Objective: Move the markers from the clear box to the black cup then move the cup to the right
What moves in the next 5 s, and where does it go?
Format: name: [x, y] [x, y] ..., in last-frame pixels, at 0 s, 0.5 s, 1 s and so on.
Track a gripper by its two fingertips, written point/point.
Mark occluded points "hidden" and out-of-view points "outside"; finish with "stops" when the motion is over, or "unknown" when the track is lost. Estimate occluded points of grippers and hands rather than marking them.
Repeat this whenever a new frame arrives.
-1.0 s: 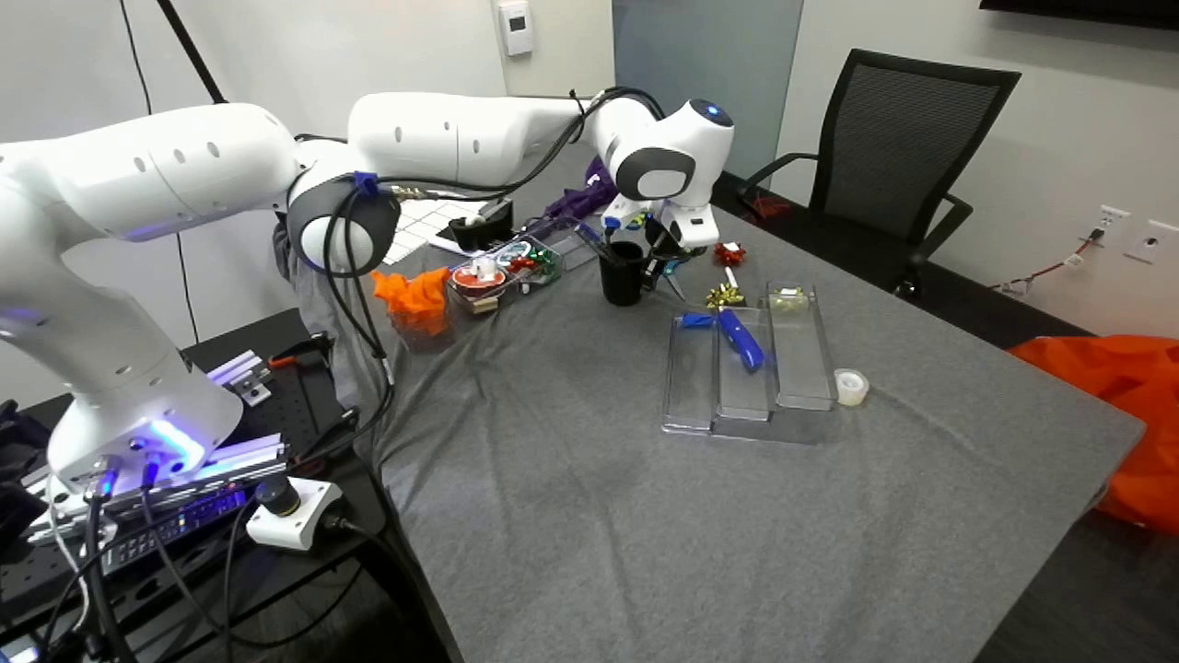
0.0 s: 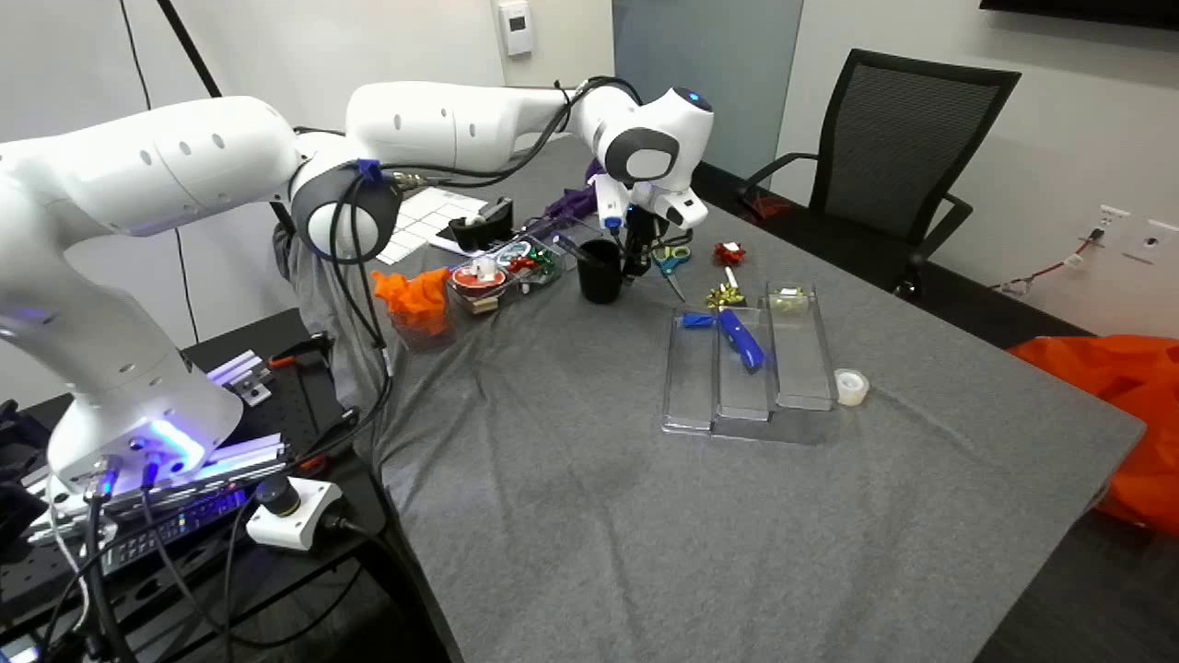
black cup: [601, 271] [584, 273] [591, 278] [597, 279] [604, 281] [612, 285] [624, 298] [630, 312] [636, 325] [639, 334] [639, 337]
grey marker with blue cap: [582, 258] [568, 258] [573, 261] [579, 265] [585, 269] [594, 275] [605, 291] [614, 308] [619, 320] [637, 321] [656, 315]
marker with white end: [584, 261] [570, 262] [575, 265] [581, 268] [587, 271] [594, 275] [605, 291] [614, 308] [619, 321] [625, 330] [628, 333]
gripper: [627, 286]/[627, 280] [610, 287]/[609, 282] [618, 287]/[615, 283] [624, 285]/[620, 281] [631, 288]/[626, 284] [639, 290]/[634, 285] [649, 303]/[644, 298] [657, 318]/[651, 312] [664, 330]/[657, 325] [674, 337]/[659, 324] [693, 325]/[660, 299]

